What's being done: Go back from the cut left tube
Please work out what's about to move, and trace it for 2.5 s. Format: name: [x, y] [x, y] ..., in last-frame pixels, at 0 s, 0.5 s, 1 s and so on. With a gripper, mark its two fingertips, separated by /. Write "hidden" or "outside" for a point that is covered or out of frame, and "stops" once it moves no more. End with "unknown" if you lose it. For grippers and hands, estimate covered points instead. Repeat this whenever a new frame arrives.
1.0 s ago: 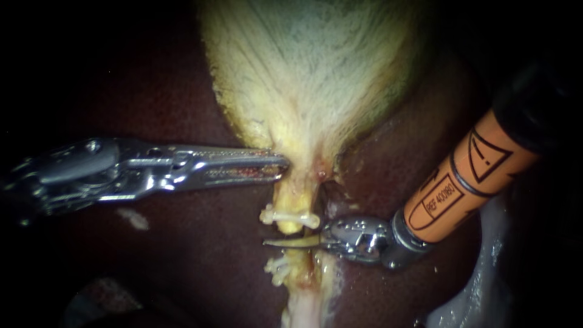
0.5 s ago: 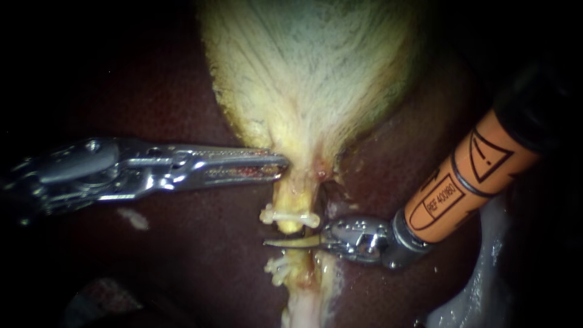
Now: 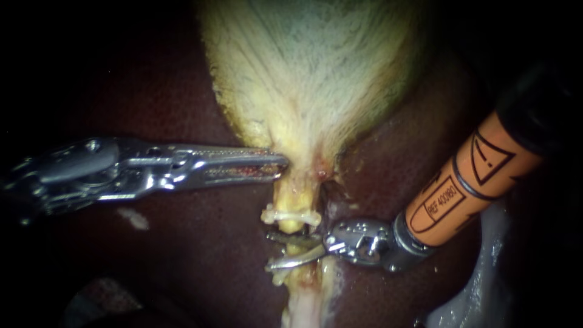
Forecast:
left gripper: [288, 160]/[285, 173] [284, 156]/[281, 169] [284, 156]/[281, 169] [284, 157]/[281, 169] [292, 164]/[288, 177] [302, 172]/[296, 187]
right gripper: [267, 236]/[268, 268] [278, 242]/[281, 282] [322, 217]/[328, 260] [366, 191]/[375, 238] [372, 186]/[381, 234] [367, 187]/[376, 236]

